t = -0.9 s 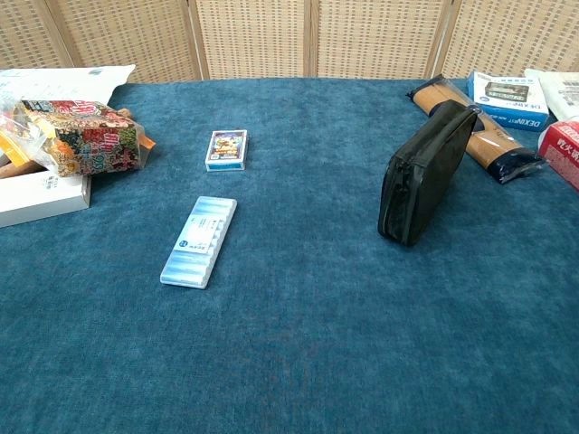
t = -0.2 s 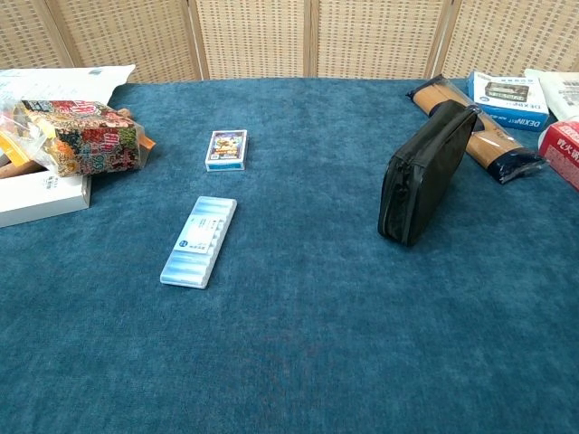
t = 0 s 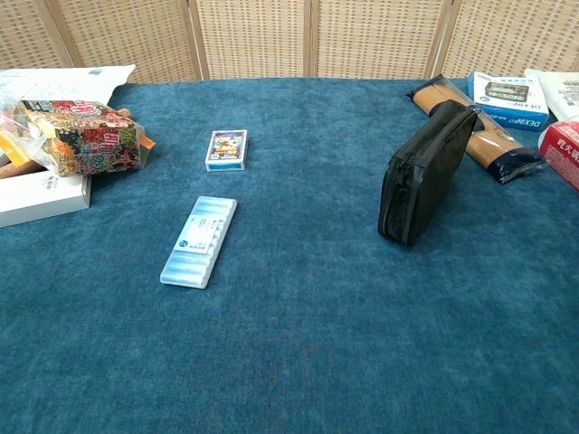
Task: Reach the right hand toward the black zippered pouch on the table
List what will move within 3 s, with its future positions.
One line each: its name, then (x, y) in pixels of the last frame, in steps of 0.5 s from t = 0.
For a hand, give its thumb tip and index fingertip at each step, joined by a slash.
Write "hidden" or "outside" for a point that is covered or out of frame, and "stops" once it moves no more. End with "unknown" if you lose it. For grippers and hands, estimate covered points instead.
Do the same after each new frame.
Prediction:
black zippered pouch: (426, 172) (426, 172) (426, 172) (447, 187) (460, 149) (467, 76) (474, 4)
five-fingered robot hand: outside (539, 156)/(455, 80) (496, 178)/(406, 116) (490, 195)/(437, 154) outside outside outside

